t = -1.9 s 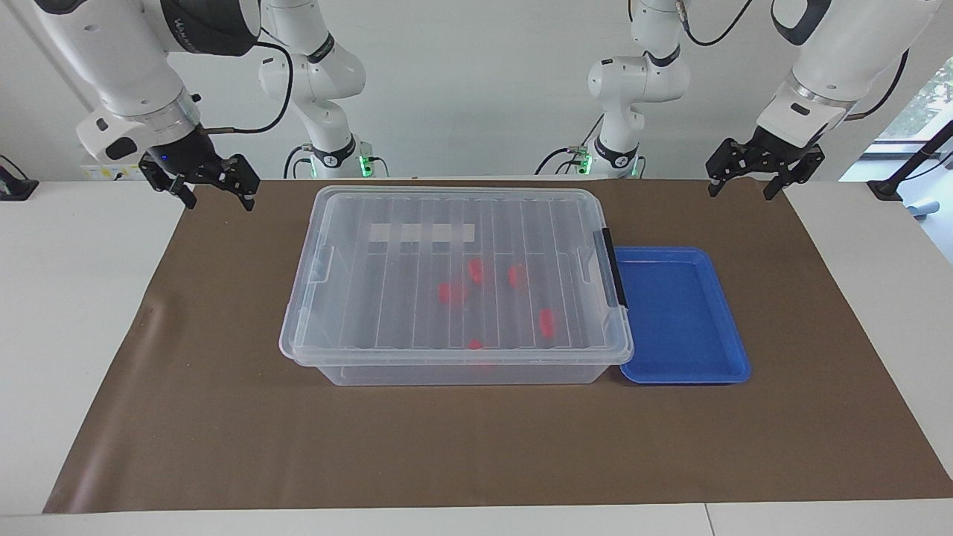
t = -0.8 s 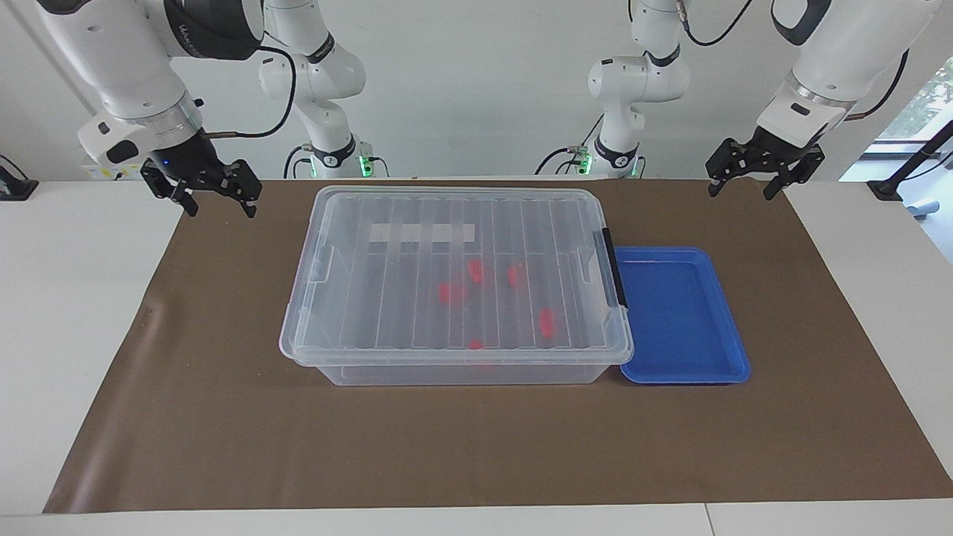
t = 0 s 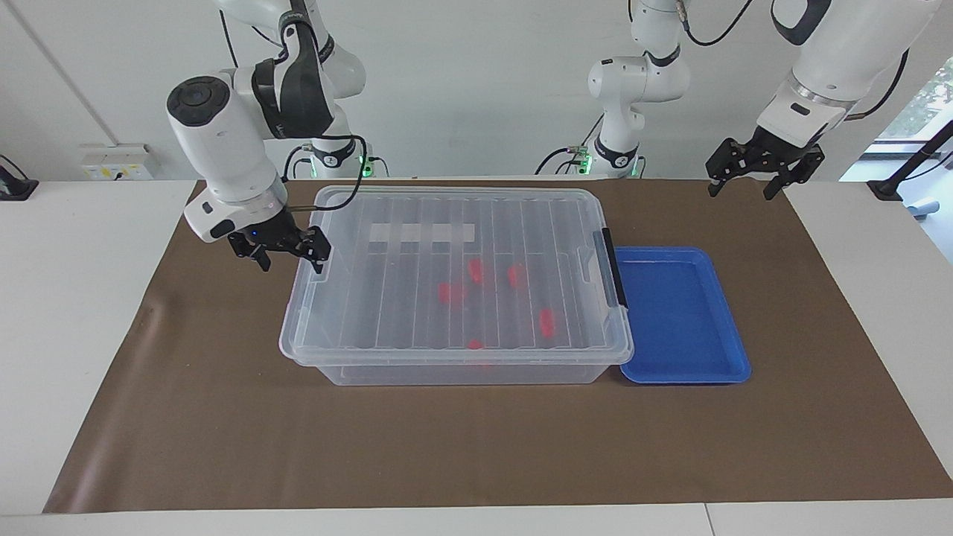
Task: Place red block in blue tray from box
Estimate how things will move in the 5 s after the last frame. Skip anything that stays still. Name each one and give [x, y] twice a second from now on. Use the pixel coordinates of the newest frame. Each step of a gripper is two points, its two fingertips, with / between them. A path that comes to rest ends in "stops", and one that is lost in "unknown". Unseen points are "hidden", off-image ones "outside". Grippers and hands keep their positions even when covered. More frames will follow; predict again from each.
clear plastic box lid: [457, 272] [457, 272] [449, 272] [430, 272] [406, 272] [374, 271] [355, 271] [348, 271] stops
robot's left gripper: [718, 191]/[769, 193] [718, 191]/[769, 193] [718, 191]/[769, 193] [718, 191]/[769, 193] [717, 189]/[769, 192] [716, 189]/[768, 192] [705, 190]/[757, 194] [635, 205]/[686, 211] [566, 239]/[613, 244] [533, 282]/[576, 286] [525, 301]/[565, 303]
robot's right gripper: [272, 269]/[319, 272] [269, 268]/[315, 270] [255, 269]/[301, 270] [233, 272]/[280, 271] [202, 274]/[250, 271] [180, 273]/[229, 268] [160, 272]/[210, 265] [151, 270]/[201, 263] [149, 268]/[201, 260] [171, 222]/[227, 217] [187, 208]/[241, 206]

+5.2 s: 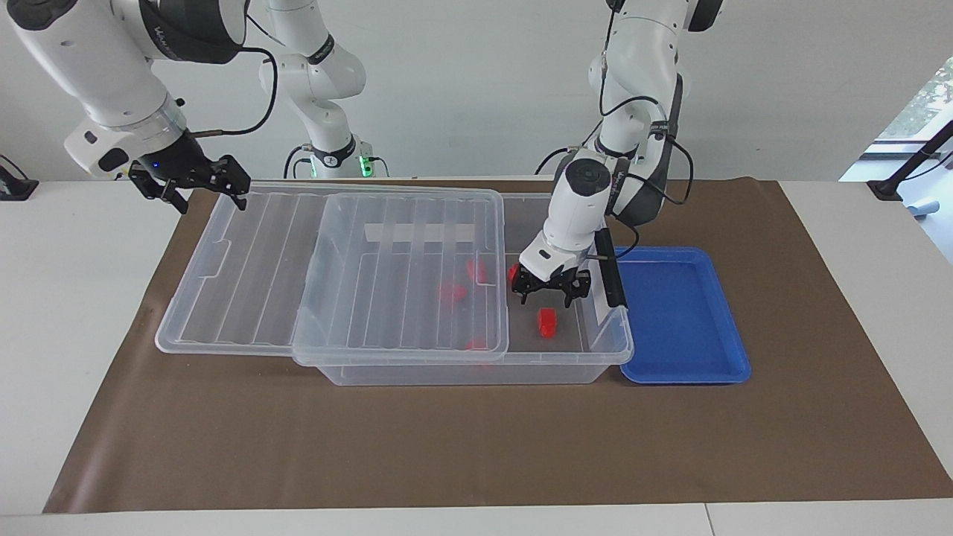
red block: [546, 322] [546, 322] [552, 302] [566, 272] [616, 266] [679, 287] [671, 320] stops
robot's left gripper: [524, 310]/[563, 313] [537, 316]/[552, 317] [544, 295]/[559, 296] [565, 252]/[582, 252] [648, 258]/[665, 258] [666, 291]/[682, 291] [663, 315]/[677, 315] [655, 313]/[688, 313] [678, 269]/[723, 270] [722, 224]/[773, 223] [743, 206]/[793, 204]
robot's right gripper: [179, 208]/[235, 206] [175, 208]/[231, 207] [176, 208]/[232, 207] [175, 208]/[231, 207] [175, 208]/[231, 207] [173, 209]/[230, 208] [172, 209]/[229, 208] [172, 209]/[228, 208] [150, 225]/[175, 223] [156, 258]/[156, 258] [175, 265]/[176, 265]

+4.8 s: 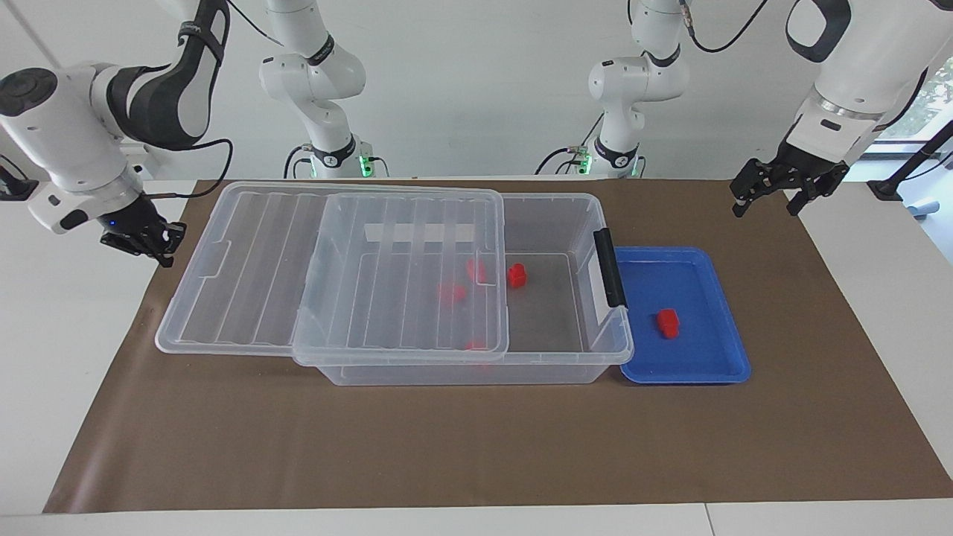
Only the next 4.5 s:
clear plastic box lid: [344, 271] [344, 271] [352, 271] [385, 272] [422, 272] [445, 272] [456, 272] stops
robot's right gripper: [165, 262]/[166, 262] [181, 269]/[182, 268] [190, 274]/[191, 274] [220, 278]/[220, 278] [258, 280]/[258, 280] [286, 278]/[286, 278] [294, 278]/[294, 278] [268, 253]/[275, 254] [203, 208]/[250, 212] [193, 207]/[246, 211]

